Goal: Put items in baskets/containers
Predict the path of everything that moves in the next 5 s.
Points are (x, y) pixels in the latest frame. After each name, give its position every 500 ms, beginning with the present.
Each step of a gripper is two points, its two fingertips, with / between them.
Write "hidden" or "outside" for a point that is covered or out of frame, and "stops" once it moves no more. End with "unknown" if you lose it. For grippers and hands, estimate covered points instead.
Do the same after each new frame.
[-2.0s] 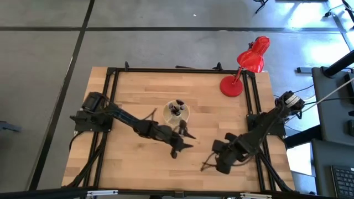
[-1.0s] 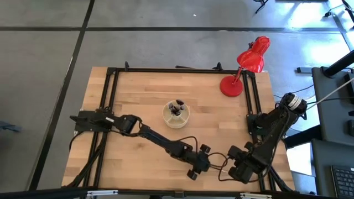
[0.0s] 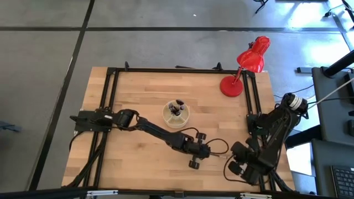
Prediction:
thin black makeup brush: (217, 155) (216, 155) (215, 154) (215, 155) (216, 156) (214, 153) (213, 151) hidden hidden hidden (189, 132)
robot's left gripper: (206, 153)/(206, 153) (205, 152)/(205, 152) (204, 151)/(204, 152) (204, 151)/(204, 151) (209, 153)/(208, 156) (208, 152)/(207, 157) (208, 152)/(208, 152) (208, 147)/(208, 148) (194, 132)/(194, 133) stops
robot's right gripper: (234, 155)/(235, 153) (230, 160)/(232, 156) (227, 160)/(228, 154) (225, 157)/(225, 157) (226, 156)/(226, 156) (220, 152)/(220, 152) (216, 151)/(217, 149) (220, 151)/(223, 144) (221, 159)/(224, 152) (217, 156)/(220, 149) (208, 142)/(212, 135)

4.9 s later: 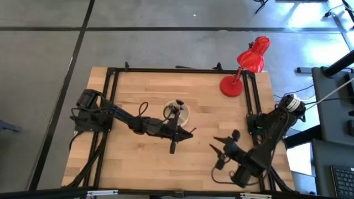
thin black makeup brush: (189, 133) (188, 125) (186, 122) (187, 123) (187, 122) (185, 121) (181, 116) (176, 111) stops
robot's left gripper: (193, 136)/(193, 136) (192, 126)/(192, 127) (190, 122)/(190, 122) (190, 123)/(190, 124) (190, 121)/(190, 122) (190, 122)/(191, 123) (188, 121)/(188, 123) (169, 111)/(171, 117) (163, 108)/(166, 113) stops
robot's right gripper: (211, 145)/(214, 139) (200, 125)/(206, 120) (198, 155)/(197, 147) (195, 145)/(195, 141) (191, 126)/(191, 120) (186, 121)/(187, 115) (186, 117)/(186, 116) (178, 104)/(178, 103) (175, 110)/(178, 103) (187, 109)/(190, 102) (199, 128)/(198, 125)

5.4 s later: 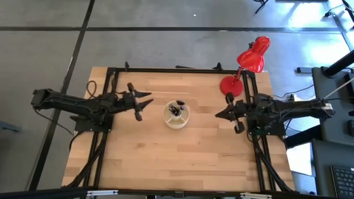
robot's left gripper: (153, 94)/(154, 100) (143, 96)/(144, 101) (140, 97)/(141, 102) (137, 99)/(139, 104) (140, 110)/(140, 116) stops
robot's right gripper: (215, 117)/(215, 116) (217, 116)/(217, 116) (219, 119)/(219, 119) (223, 120)/(222, 120) (222, 123)/(222, 123) (222, 123)/(221, 121) (220, 118)/(220, 116) stops

